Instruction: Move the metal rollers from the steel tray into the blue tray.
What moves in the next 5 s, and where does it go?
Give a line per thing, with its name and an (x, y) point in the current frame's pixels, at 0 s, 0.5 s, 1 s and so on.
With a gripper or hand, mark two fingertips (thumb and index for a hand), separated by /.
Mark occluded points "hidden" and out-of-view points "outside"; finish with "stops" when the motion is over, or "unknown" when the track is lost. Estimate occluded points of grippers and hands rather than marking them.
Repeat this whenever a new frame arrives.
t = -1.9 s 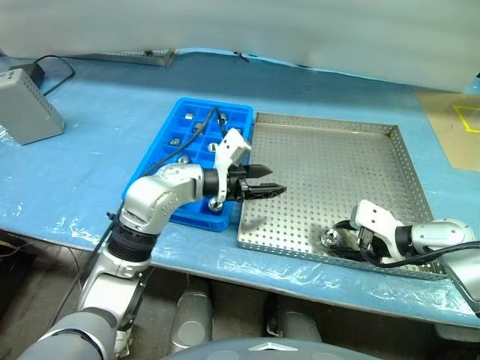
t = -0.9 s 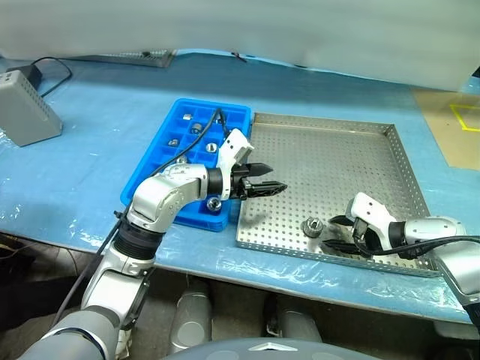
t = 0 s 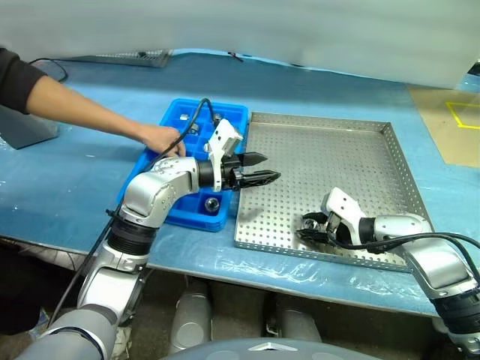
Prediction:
shiny metal roller: (310, 227) (303, 210) (282, 193) (245, 180) (217, 173) (228, 167) hidden hidden hidden hidden hidden
shiny metal roller: hidden hidden (284, 223) (297, 245) (313, 252) (318, 254) (309, 249) (295, 243) (284, 238) (281, 237) (276, 232)
left gripper: (281, 175)/(268, 158) (271, 171)/(257, 155) (248, 173)/(235, 157) (211, 180)/(196, 165) (190, 178)/(171, 165) (200, 170)/(180, 157) (218, 172)/(200, 158) (238, 176)/(224, 161) (254, 180)/(244, 164) (244, 183)/(233, 168) (233, 186)/(221, 170)
right gripper: (295, 232)/(301, 217) (288, 214)/(294, 199) (268, 199)/(273, 184) (233, 189)/(235, 173) (206, 181)/(209, 165) (217, 175)/(220, 159) (246, 194)/(248, 174) (279, 220)/(280, 194) (307, 239)/(306, 209) (286, 241)/(284, 211) (270, 239)/(267, 211)
human hand on the left: (174, 160)/(183, 158) (170, 152)/(180, 152) (168, 147)/(178, 148) outside outside outside outside outside outside outside outside

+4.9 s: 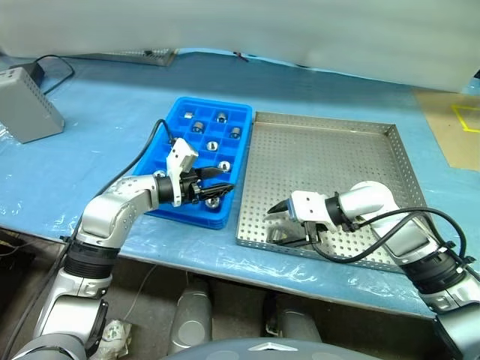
shiny metal roller: hidden hidden (201, 176) (206, 175) (219, 173) (241, 172) (257, 172) hidden hidden (212, 175) (199, 177)
shiny metal roller: (277, 236) (272, 218) (264, 193) (240, 156) (209, 156) (219, 152) (229, 151) (231, 160) (224, 167) (194, 173) hidden
left gripper: (235, 186)/(223, 170) (224, 184)/(213, 169) (212, 175)/(200, 161) (192, 151)/(176, 138) (172, 157)/(151, 147) (178, 161)/(158, 152) (185, 163)/(165, 155) (187, 164)/(169, 155) (204, 159)/(188, 149) (245, 148)/(233, 136) (245, 154)/(234, 141)
right gripper: (271, 242)/(267, 212) (267, 225)/(265, 204) (259, 199)/(259, 186) (232, 160)/(236, 149) (203, 161)/(206, 150) (213, 157)/(216, 145) (223, 155)/(227, 143) (227, 163)/(230, 147) (249, 160)/(255, 142) (301, 138)/(318, 123) (308, 142)/(327, 130)

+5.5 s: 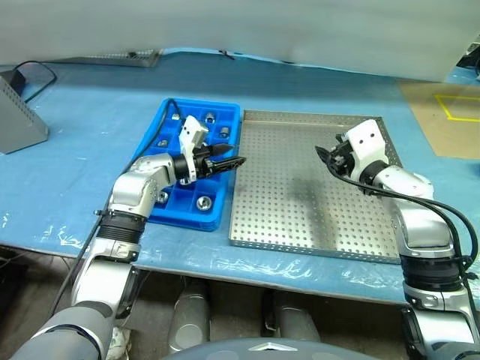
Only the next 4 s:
right gripper: (315, 146)/(335, 137) (307, 140)/(326, 130) (307, 141)/(326, 131) (308, 144)/(327, 135) (310, 147)/(329, 138) stops

